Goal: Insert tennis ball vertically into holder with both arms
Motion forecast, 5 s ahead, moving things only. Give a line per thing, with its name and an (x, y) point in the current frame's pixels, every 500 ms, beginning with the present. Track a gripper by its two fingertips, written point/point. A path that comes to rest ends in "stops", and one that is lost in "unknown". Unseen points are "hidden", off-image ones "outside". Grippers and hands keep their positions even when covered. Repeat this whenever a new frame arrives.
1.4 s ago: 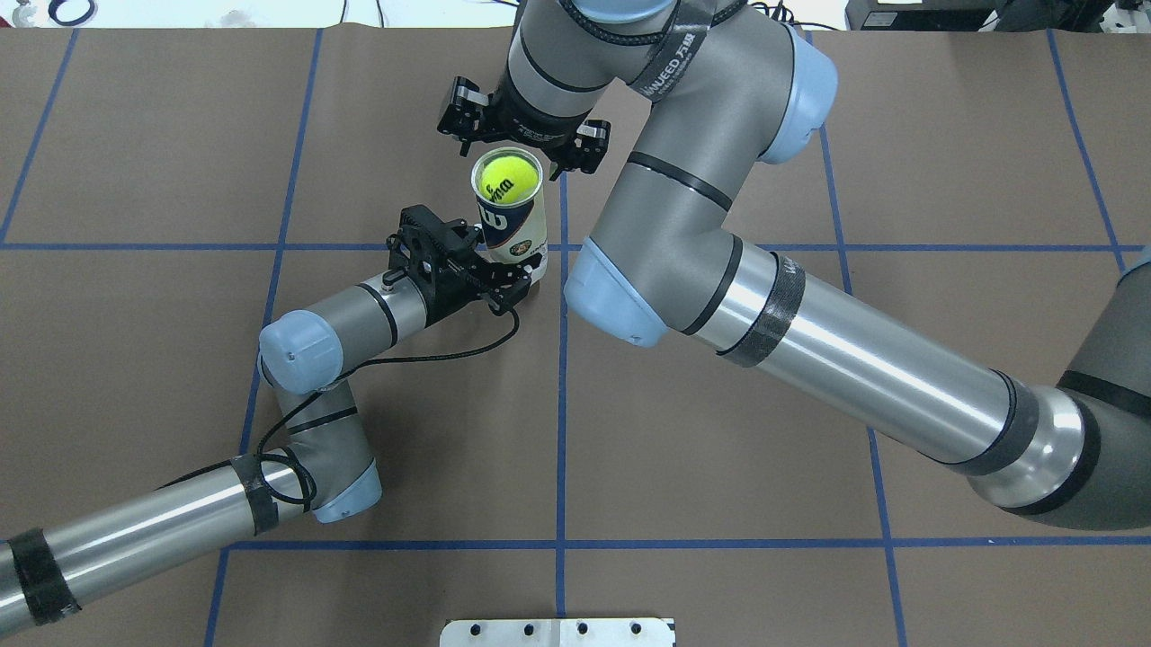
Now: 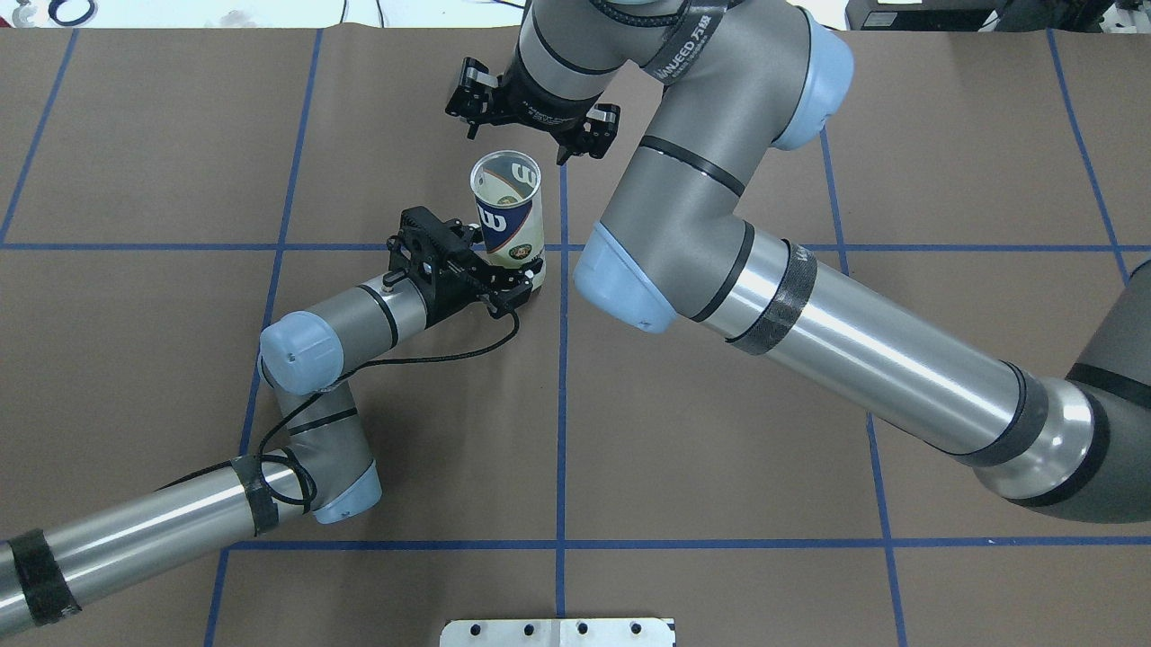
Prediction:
robot's left gripper: (501, 228)/(540, 263) (496, 227)/(541, 266) (494, 228)/(539, 268) (494, 232)/(539, 272) (495, 236)/(539, 276) (493, 240)/(537, 280) (485, 243)/(529, 283) (452, 252)/(496, 292) (376, 280)/(419, 325) (304, 309)/(346, 362) (203, 227)/(250, 272)
robot's right gripper: (478, 133)/(559, 156) (479, 130)/(560, 153) (482, 125)/(563, 148) (485, 124)/(566, 147) (493, 98)/(575, 124) (514, 65)/(597, 94) (581, 37)/(663, 67) (633, 23)/(714, 53) (678, 26)/(756, 53) (792, 37)/(865, 58) (941, 80)/(1007, 86)

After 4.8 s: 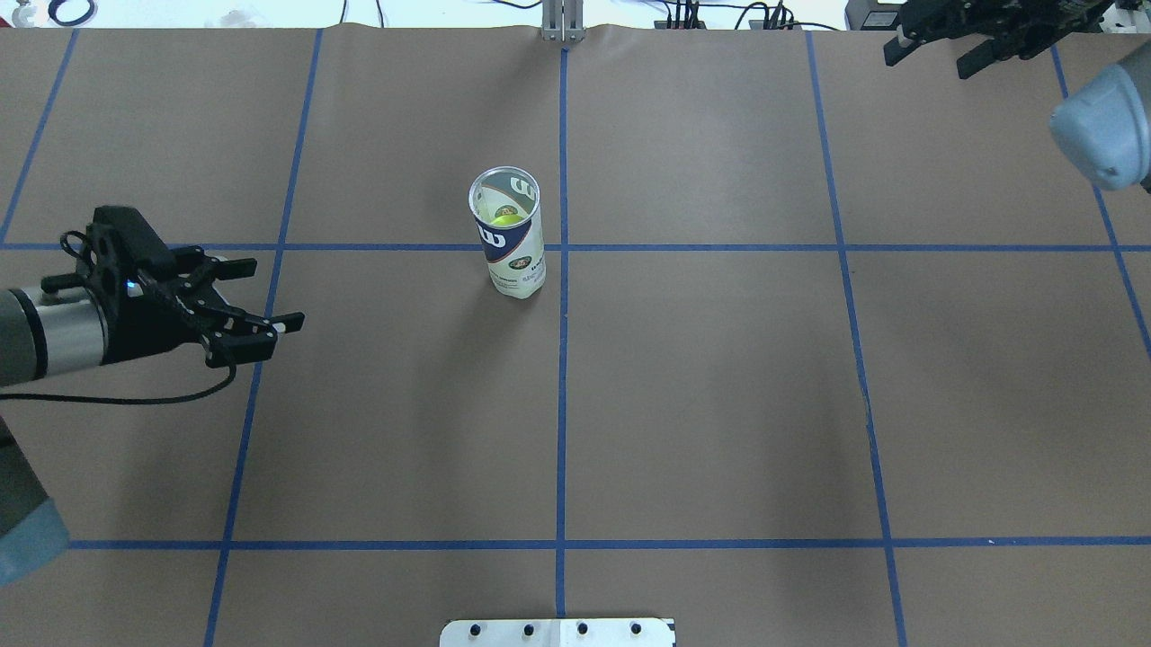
robot's left gripper: (254, 266)/(299, 316) (77, 178)/(130, 209) outside/(47, 204) outside outside outside outside outside outside outside outside
robot's right gripper: (898, 62)/(966, 72) (1019, 125)/(1083, 122) (1095, 180)/outside outside outside outside outside outside stops

